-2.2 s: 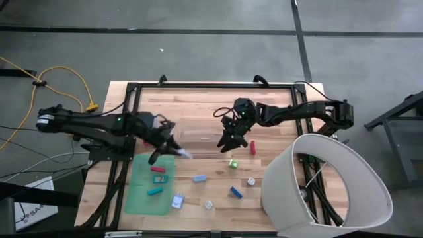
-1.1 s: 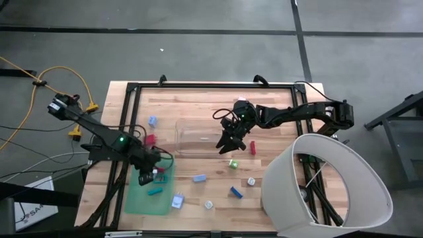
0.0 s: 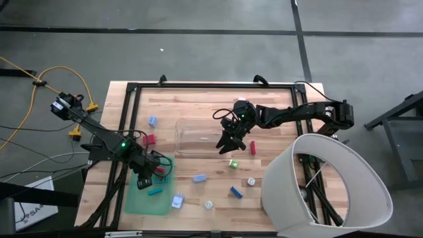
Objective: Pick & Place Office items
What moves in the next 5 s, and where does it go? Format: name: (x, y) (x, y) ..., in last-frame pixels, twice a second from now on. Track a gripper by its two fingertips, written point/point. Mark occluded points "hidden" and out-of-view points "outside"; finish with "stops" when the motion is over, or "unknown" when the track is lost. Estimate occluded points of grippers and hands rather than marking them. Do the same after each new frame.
robot's left gripper: (150, 174)/(150, 179) (158, 168)/(158, 173) (167, 151)/(167, 156) (169, 146)/(169, 151) stops
robot's right gripper: (219, 153)/(216, 148) (217, 150)/(215, 145) (224, 137)/(223, 131) (249, 129)/(256, 123) (251, 141)/(260, 137) (250, 149)/(260, 146) (251, 153)/(259, 151) stops

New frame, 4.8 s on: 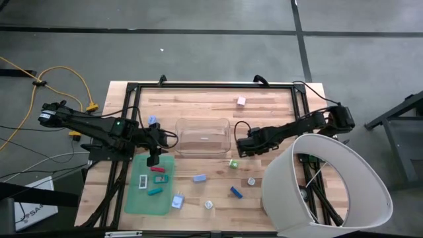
red rectangular sharpener: hidden hidden hidden hidden (238, 127) (220, 130) (211, 128) (208, 126) stops
robot's left gripper: (168, 146)/(168, 151) (168, 146)/(168, 151) (168, 146)/(168, 152) (175, 146)/(174, 151) (177, 150)/(176, 155) (184, 138)/(182, 142) (199, 128)/(198, 132) (204, 123)/(203, 127) (209, 120)/(207, 125) stops
robot's right gripper: (252, 151)/(257, 149) (252, 151)/(256, 150) (254, 149)/(256, 148) (252, 135)/(253, 134) (239, 132)/(240, 131) (220, 135)/(221, 133) (212, 133)/(212, 131) (210, 131)/(210, 129) stops

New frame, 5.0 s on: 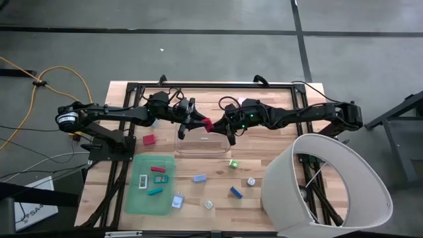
red rectangular sharpener: (208, 125) (207, 125) (202, 121) (177, 135) (158, 157) (154, 163) hidden hidden hidden hidden (153, 163)
robot's left gripper: (209, 121)/(208, 124) (209, 123)/(208, 125) (206, 120)/(205, 122) (179, 130)/(178, 132) (159, 155)/(158, 157) (156, 164)/(156, 166) (155, 161)/(155, 164) (154, 161)/(154, 164) (154, 161)/(154, 165) (161, 156)/(161, 159) (172, 147)/(172, 152)
robot's right gripper: (209, 129)/(209, 127) (209, 130)/(210, 125) (212, 137)/(212, 130) (217, 142)/(218, 135) stops

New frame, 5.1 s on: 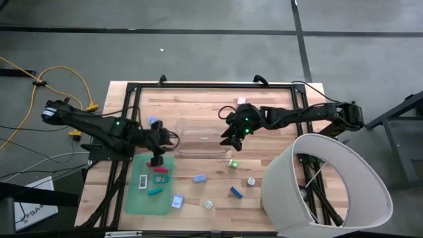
robot's left gripper: (173, 144)/(173, 149) (173, 131)/(174, 135) (176, 132)/(177, 136) (179, 131)/(180, 135) (179, 131)/(180, 135) (179, 132)/(180, 136) stops
robot's right gripper: (220, 144)/(221, 138) (224, 148)/(224, 141) (225, 149)/(224, 141) (232, 150)/(230, 142) (235, 164)/(231, 155) (231, 167)/(227, 159) (228, 153)/(223, 146) (218, 160)/(212, 153) (222, 176)/(216, 170) (223, 181)/(220, 174) (222, 177)/(223, 169)

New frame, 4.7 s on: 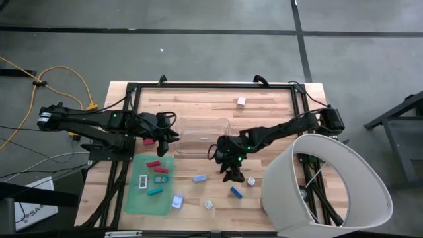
robot's right gripper: (223, 182)/(221, 174) (225, 180)/(227, 172) (228, 183)/(232, 177) (229, 183)/(233, 176) (231, 184)/(235, 176) (232, 186)/(236, 179) (231, 190)/(236, 183) (231, 189)/(235, 182) (229, 191)/(233, 183) (228, 186)/(232, 178) (232, 184)/(236, 177)

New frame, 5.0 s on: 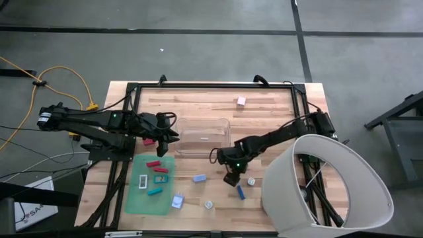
robot's right gripper: (232, 184)/(236, 177) (236, 186)/(241, 180) (235, 189)/(240, 182) (235, 191)/(240, 184) (236, 192)/(241, 185) (237, 193)/(242, 186) (237, 193)/(242, 186) (238, 191)/(240, 188) (237, 191)/(238, 188) (235, 191)/(236, 190) (231, 193)/(232, 191)

